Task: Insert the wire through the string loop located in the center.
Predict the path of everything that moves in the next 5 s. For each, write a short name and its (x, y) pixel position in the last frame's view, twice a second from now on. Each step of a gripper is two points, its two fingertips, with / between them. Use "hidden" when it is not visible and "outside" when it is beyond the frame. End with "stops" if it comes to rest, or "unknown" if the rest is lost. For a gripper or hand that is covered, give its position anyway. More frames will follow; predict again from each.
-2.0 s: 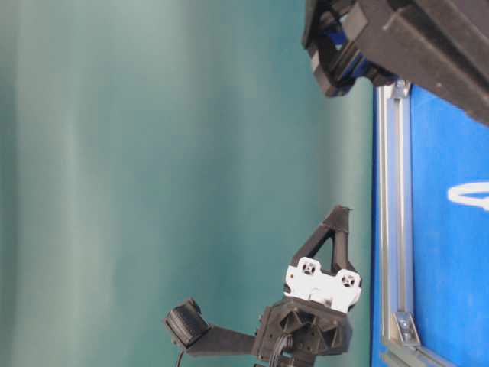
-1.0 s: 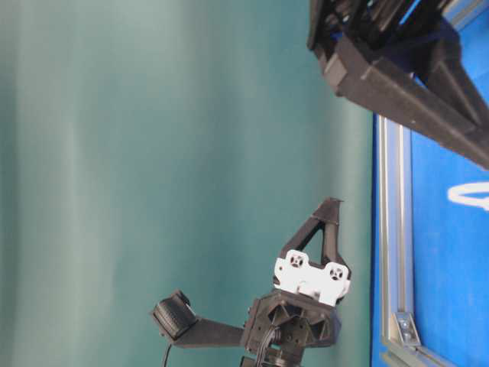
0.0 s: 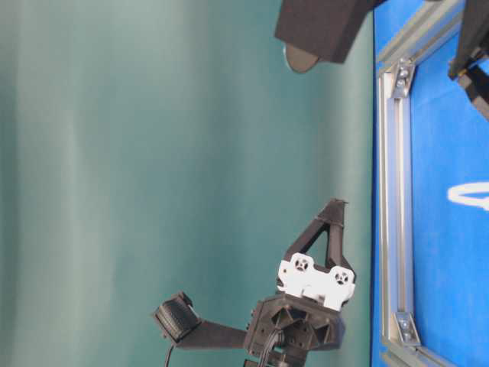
left gripper: (342, 201)/(338, 200) (345, 202)/(341, 201) (347, 203)/(344, 201) (351, 204)/(347, 202) (353, 204)/(349, 202) (354, 203)/(351, 202) (356, 203)/(352, 201) stops
right gripper: outside outside (487, 153)/(487, 153) (487, 152)/(487, 152) (487, 151)/(487, 151) (487, 151)/(487, 151) (487, 151)/(487, 151) outside outside (481, 53)/(475, 56) (475, 63)/(468, 67)

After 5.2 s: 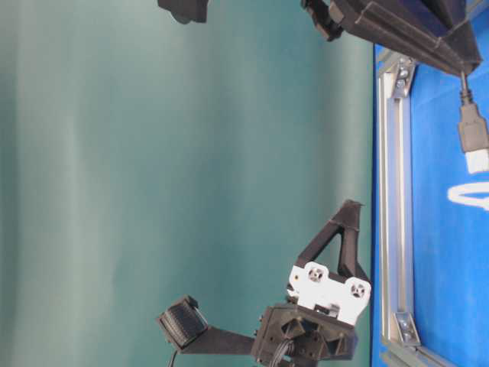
black USB cable: (472, 129) (469, 131) (468, 131) (468, 131) (471, 139) (478, 156) (482, 204) (483, 222) stops
left gripper: (358, 203)/(355, 201) (359, 203)/(355, 201) (359, 202)/(356, 201) (360, 202)/(356, 201) (360, 202)/(357, 201) (362, 201)/(358, 200) (365, 204)/(361, 203) (386, 209)/(380, 207) (421, 213)/(409, 208) (445, 220)/(419, 213) (466, 230)/(437, 219)
right gripper: (471, 69)/(464, 73) (469, 71)/(461, 74) (468, 71)/(460, 75) (468, 71)/(460, 75) (471, 82)/(464, 86) (480, 109)/(473, 112) (487, 163)/(480, 166) (487, 182)/(481, 184) stops

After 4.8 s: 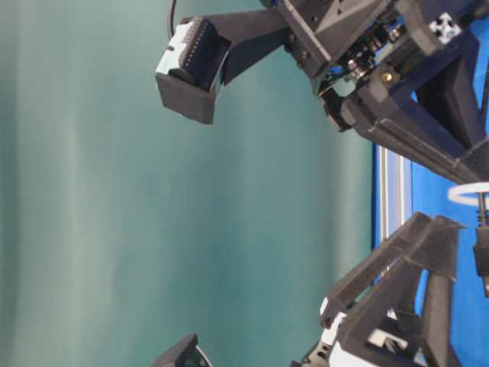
left gripper: (458, 225)/(426, 216) (475, 238)/(453, 222) (487, 249)/(475, 226) (487, 250)/(480, 228) (487, 251)/(482, 229) (487, 251)/(482, 229) (487, 245)/(483, 232) (487, 239)/(484, 236) (487, 239)/(487, 237) (487, 262)/(487, 260) outside
right gripper: (487, 182)/(481, 184) (487, 182)/(481, 184) (487, 182)/(481, 184) (487, 182)/(481, 184) (487, 182)/(481, 184) (487, 182)/(481, 184) (487, 182)/(481, 184) (487, 182)/(481, 184) (487, 177)/(472, 187) (487, 167)/(465, 188) (487, 142)/(454, 173)

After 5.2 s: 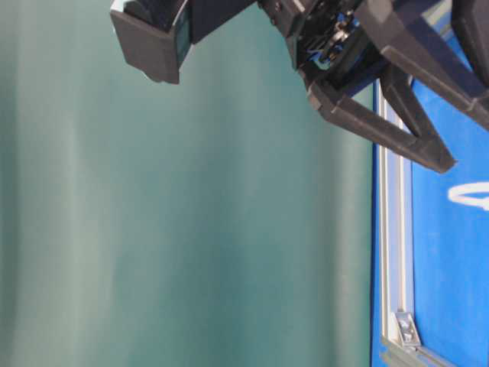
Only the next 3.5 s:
right gripper: (487, 131)/(450, 167) (487, 131)/(450, 167) (476, 128)/(429, 162) (437, 121)/(383, 154) (348, 107)/(315, 142) (342, 101)/(312, 134) stops

